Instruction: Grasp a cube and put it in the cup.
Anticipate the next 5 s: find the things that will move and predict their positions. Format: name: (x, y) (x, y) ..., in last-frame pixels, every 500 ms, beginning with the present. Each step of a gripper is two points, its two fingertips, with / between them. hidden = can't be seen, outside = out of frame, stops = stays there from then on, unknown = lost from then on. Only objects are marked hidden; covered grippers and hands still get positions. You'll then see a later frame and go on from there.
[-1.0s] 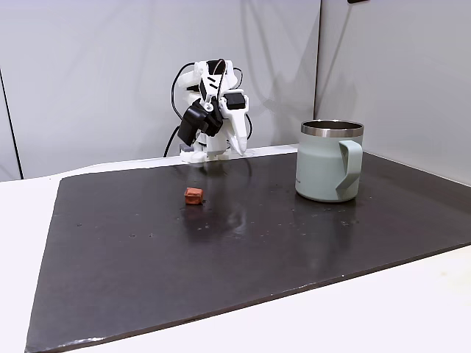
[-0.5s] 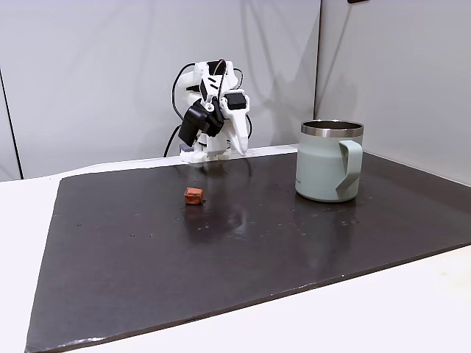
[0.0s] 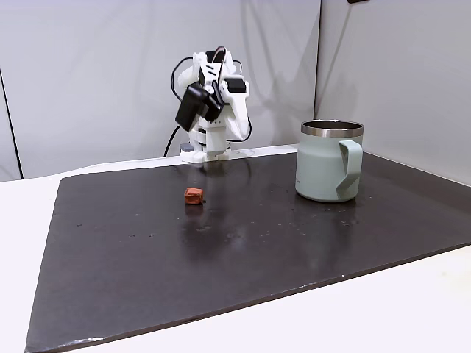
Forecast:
small red cube: (194, 196) (194, 196) (194, 196) (194, 196) (194, 196) (194, 196) (194, 196) (193, 195) (190, 181) (201, 120) (233, 86)
gripper: (240, 145)/(240, 145) (219, 114)/(219, 114) (202, 145)/(202, 145) (194, 150)/(194, 150) (190, 161)/(179, 170) (187, 183)/(175, 197) (188, 199)/(178, 216) (192, 203)/(188, 212) (189, 201)/(187, 205) (198, 127)/(196, 125) (239, 95)/(240, 91)

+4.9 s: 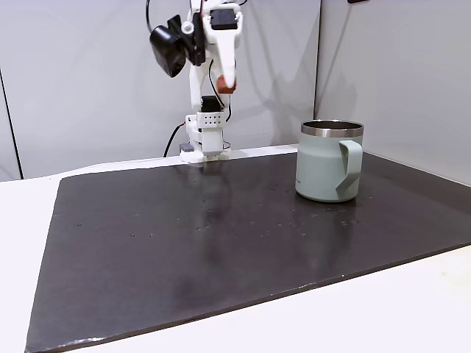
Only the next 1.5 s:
small red cube: (226, 85) (263, 91) (300, 98) (330, 104)
gripper: (225, 99)/(225, 95) (304, 96)/(307, 93) (333, 106)/(338, 104) (326, 113)/(342, 108)

